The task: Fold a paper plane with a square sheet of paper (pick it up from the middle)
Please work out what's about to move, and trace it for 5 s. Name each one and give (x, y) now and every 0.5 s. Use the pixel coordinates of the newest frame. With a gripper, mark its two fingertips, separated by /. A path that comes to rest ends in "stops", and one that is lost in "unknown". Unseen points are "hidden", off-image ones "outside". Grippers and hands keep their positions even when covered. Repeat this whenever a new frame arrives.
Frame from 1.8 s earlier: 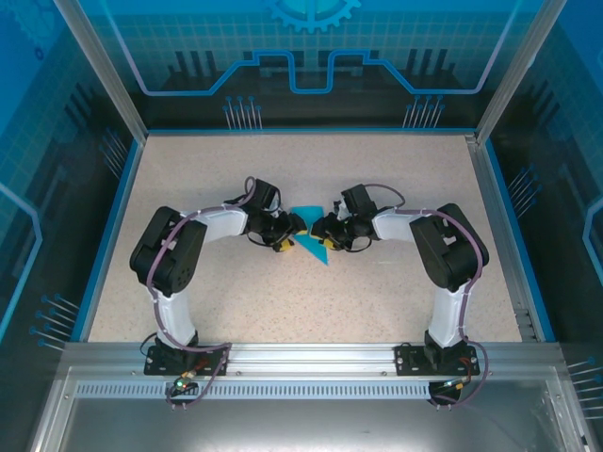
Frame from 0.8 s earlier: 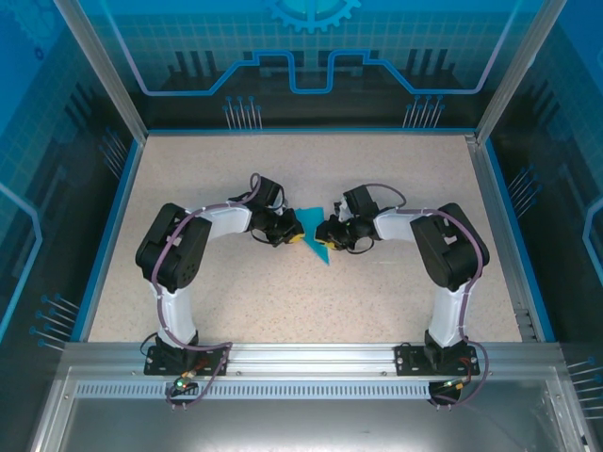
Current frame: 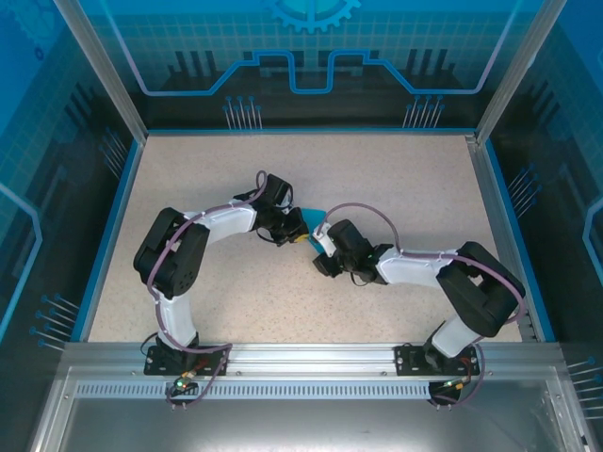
robot's left gripper: (307, 236)/(307, 236) (306, 238)/(306, 238) (306, 237)/(306, 237) (305, 239)/(305, 239) (306, 237)/(306, 237) (284, 225)/(293, 217) (290, 232)/(296, 226) (305, 236)/(309, 233) (307, 239)/(311, 235) (309, 235)/(314, 232) (295, 237)/(309, 226)
robot's right gripper: (318, 259)/(327, 251) (311, 251)/(317, 244) (312, 251)/(317, 246) (313, 250)/(317, 246) (312, 247)/(316, 243) (316, 240)/(317, 239) (318, 241)/(318, 240) (319, 247)/(320, 246) (323, 246)/(325, 246) (323, 247)/(324, 247) (322, 251)/(323, 251)

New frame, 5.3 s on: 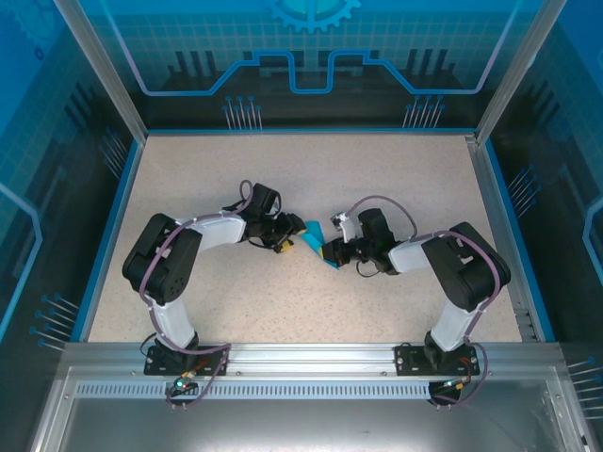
robot's left gripper: (292, 243)/(303, 232) (292, 241)/(299, 234) (289, 243)/(296, 234) (292, 236)/(292, 236) (290, 237)/(290, 236) (290, 237)/(290, 237) (287, 238)/(291, 233) (282, 235)/(291, 224) (284, 242)/(292, 233) (294, 239)/(300, 232) (298, 242)/(302, 238)
robot's right gripper: (319, 251)/(320, 250) (316, 252)/(318, 251) (316, 252)/(317, 251) (315, 255)/(318, 252) (309, 251)/(313, 247) (305, 249)/(310, 245) (307, 248)/(307, 248) (307, 250)/(308, 249) (307, 254)/(309, 253) (310, 250)/(311, 250) (311, 246)/(311, 246)

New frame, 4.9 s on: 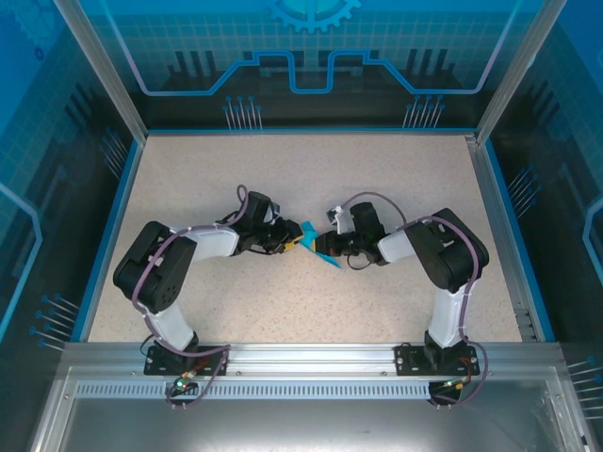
robot's left gripper: (297, 242)/(302, 236) (301, 238)/(305, 234) (302, 239)/(306, 236) (305, 239)/(308, 236) (305, 239)/(308, 236) (305, 239)/(308, 237) (305, 240)/(308, 238) (306, 240)/(308, 238) (307, 237)/(310, 234) (312, 233)/(316, 229) (317, 233)/(320, 231)
robot's right gripper: (312, 246)/(312, 246) (311, 245)/(311, 245) (312, 244)/(312, 244) (312, 244)/(312, 244) (312, 245)/(312, 245) (311, 243)/(313, 244) (313, 244)/(318, 246) (319, 246)/(323, 248) (326, 248)/(326, 248) stops

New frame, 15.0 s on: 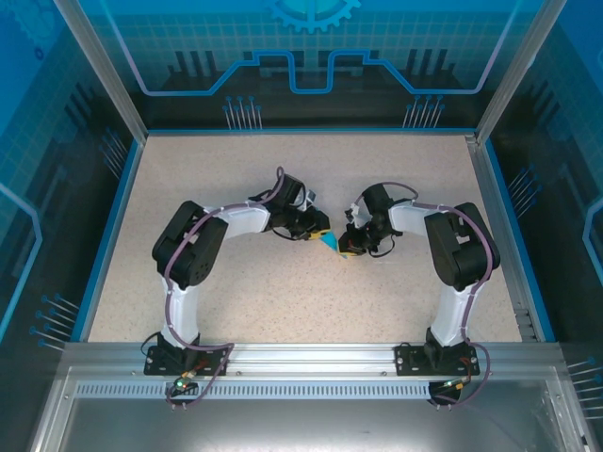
robot's left gripper: (325, 233)/(330, 230) (335, 240)/(339, 238) (334, 243)/(336, 241) (331, 244)/(334, 243) (327, 244)/(331, 243) (326, 237)/(329, 237) (326, 237)/(330, 237) (322, 233)/(326, 232) (308, 220)/(312, 219) (299, 212)/(303, 211) (292, 208)/(296, 206)

